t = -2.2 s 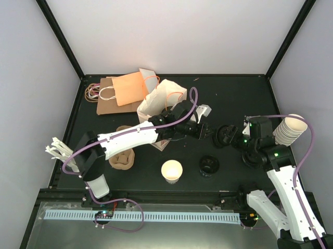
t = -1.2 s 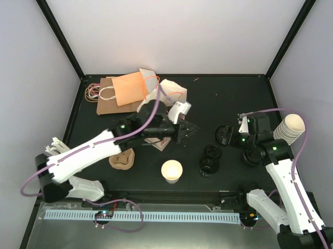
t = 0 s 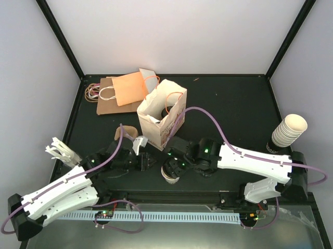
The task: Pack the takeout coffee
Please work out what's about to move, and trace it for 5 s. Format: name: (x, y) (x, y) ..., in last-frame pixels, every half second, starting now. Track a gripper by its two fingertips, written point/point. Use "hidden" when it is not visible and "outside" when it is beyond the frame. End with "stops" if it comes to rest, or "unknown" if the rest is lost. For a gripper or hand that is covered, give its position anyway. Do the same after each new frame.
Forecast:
left gripper: (155, 164)/(157, 159) (157, 166)/(158, 161) (161, 170)/(162, 163) (163, 172)/(164, 164) (164, 172)/(165, 163) (164, 172)/(165, 163) (164, 172)/(165, 163) (164, 171)/(165, 162) (163, 170)/(164, 162) (161, 169)/(162, 161) (160, 168)/(161, 160)
right gripper: (168, 162)/(176, 175) (167, 164)/(176, 178) (165, 166)/(175, 180) (163, 167)/(174, 180) stops

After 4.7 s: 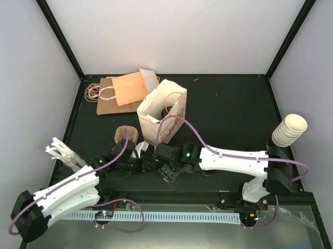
single white paper cup: (169, 171) (169, 171) (169, 171) (169, 171) (169, 171) (169, 171) (170, 170) (172, 170) (174, 170) stops
black plastic lid: (169, 168) (169, 168) (169, 168) (169, 168) (169, 168) (169, 168) (170, 167) (172, 167) (174, 166) stops
left gripper: (160, 168)/(161, 161) (160, 168)/(161, 160) (160, 168)/(161, 160) (160, 169)/(161, 161) (160, 170)/(161, 163) (159, 171)/(161, 164) (161, 171)/(163, 164) (164, 171)/(165, 163) (166, 171)/(167, 163) (164, 174)/(165, 168) (161, 177)/(163, 172)
right gripper: (161, 167)/(172, 179) (161, 167)/(172, 179) (161, 167)/(172, 179) (161, 167)/(172, 179) (161, 167)/(172, 179) (161, 167)/(172, 179) (162, 167)/(174, 179) (164, 167)/(176, 179) (166, 167)/(178, 179) (167, 166)/(179, 177) (168, 164)/(179, 176)

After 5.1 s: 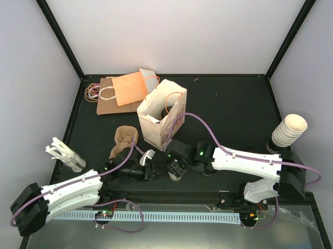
left gripper: (161, 178)/(162, 173) (163, 176)/(164, 170) (164, 173)/(165, 168) (166, 172)/(167, 167) (169, 172)/(170, 166) (170, 172)/(171, 165) (171, 171)/(172, 163) (171, 170)/(172, 162) (171, 168)/(172, 161) stops
right gripper: (169, 164)/(180, 175) (169, 165)/(180, 176) (169, 165)/(180, 177) (169, 165)/(180, 177) (170, 166)/(181, 178) (171, 167)/(182, 179) (172, 169)/(184, 181) (171, 169)/(183, 181) (172, 168)/(183, 180) stops

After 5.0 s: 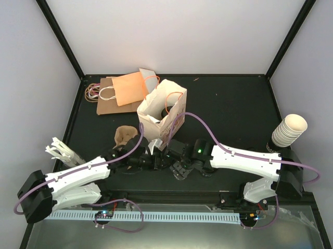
cream paper bag with orange handles: (162, 115) (162, 115) (162, 115) (162, 115) (162, 115) (162, 115) (162, 115) (162, 116) (162, 119) (162, 122) (162, 127)
single white paper cup: (180, 168) (180, 168) (180, 168) (180, 168) (180, 168) (180, 165) (184, 155) (191, 144) hidden hidden (188, 107)
black plastic lid: (180, 164) (180, 164) (180, 164) (180, 164) (180, 164) (181, 162) (187, 153) (195, 140) (201, 126) (207, 112) (200, 107)
coffee cup with black lid: (168, 114) (168, 114) (168, 114) (168, 114) (168, 114) (168, 114) (168, 114) (168, 114) (167, 118) (166, 121) (168, 126)
left gripper: (172, 166)/(173, 159) (174, 167)/(175, 160) (174, 168)/(175, 160) (174, 168)/(175, 160) (174, 168)/(175, 160) (163, 157)/(164, 151) (142, 126)/(142, 119) (149, 108)/(149, 102) (149, 109)/(150, 105) (148, 111)/(150, 107) (149, 115)/(150, 112)
right gripper: (172, 166)/(184, 177) (172, 166)/(184, 177) (172, 166)/(184, 177) (172, 166)/(184, 177) (172, 166)/(184, 177) (172, 164)/(184, 176) (178, 155)/(189, 168) (187, 143)/(198, 157) (194, 128)/(203, 143) (200, 113)/(208, 129) (195, 103)/(201, 121)

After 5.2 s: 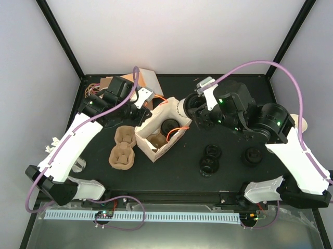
cream paper bag with orange handles: (162, 129) (164, 131) (166, 135) (169, 146) (172, 150) (174, 153) (176, 154) (177, 154) (175, 155) (177, 155) (177, 156)
single white paper cup: (188, 107) (179, 116) (179, 136) (176, 154) (169, 153) (168, 156) (167, 157) (169, 155) (169, 157) stops
black plastic lid: (194, 106) (187, 114) (185, 134) (180, 153) (173, 154) (171, 156) (170, 158) (172, 155) (173, 157) stops
coffee cup with black lid: (170, 128) (171, 130) (175, 131) (181, 135) (184, 140) (185, 142) (186, 143) (186, 142) (185, 143) (185, 144) (185, 146)
brown pulp cup carrier: (162, 136) (163, 138) (165, 139) (168, 139) (170, 141) hidden hidden hidden hidden hidden hidden
left gripper: (149, 118)/(151, 115) (152, 120)/(155, 117) (157, 124)/(159, 121) (160, 133)/(163, 131) (162, 145)/(165, 142) (163, 147)/(166, 144) (165, 148)/(168, 145) (166, 148)/(169, 145) (166, 147)/(169, 144) (170, 144)/(173, 140) (168, 140)/(171, 135)
right gripper: (190, 99)/(195, 119) (187, 106)/(188, 125) (185, 126)/(186, 144) (180, 146)/(181, 163) (173, 146)/(173, 163) (172, 149)/(170, 165) (171, 150)/(169, 166) (172, 147)/(171, 164) (173, 149)/(171, 165) stops

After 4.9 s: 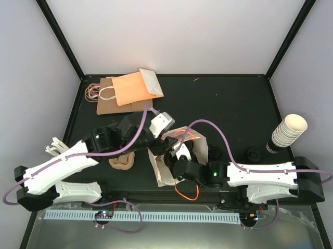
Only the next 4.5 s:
cream paper bag with orange handles: (177, 156) (176, 156) (175, 155) (175, 155) (173, 157) (170, 159) (169, 160) (170, 161) (168, 161) (166, 161)
black plastic lid: (173, 159) (172, 159) (170, 158) (167, 158) (164, 158) (161, 159) hidden hidden hidden hidden
coffee cup with black lid: (185, 146) (185, 147) (183, 147) (182, 148) (180, 150) (178, 153) (178, 154) hidden hidden hidden
left gripper: (174, 145)/(176, 140) (149, 125)/(152, 117) (147, 124)/(152, 120) (151, 126)/(157, 124) (153, 131)/(158, 129) (153, 134)/(158, 132) (153, 134)/(159, 133) stops
right gripper: (173, 150)/(171, 167) (172, 150)/(170, 167) (170, 149)/(168, 166) (167, 149)/(165, 166) (164, 149)/(160, 165) (161, 150)/(157, 165) (159, 150)/(155, 165) (157, 150)/(153, 165) (156, 150)/(152, 165) (153, 150)/(149, 165)

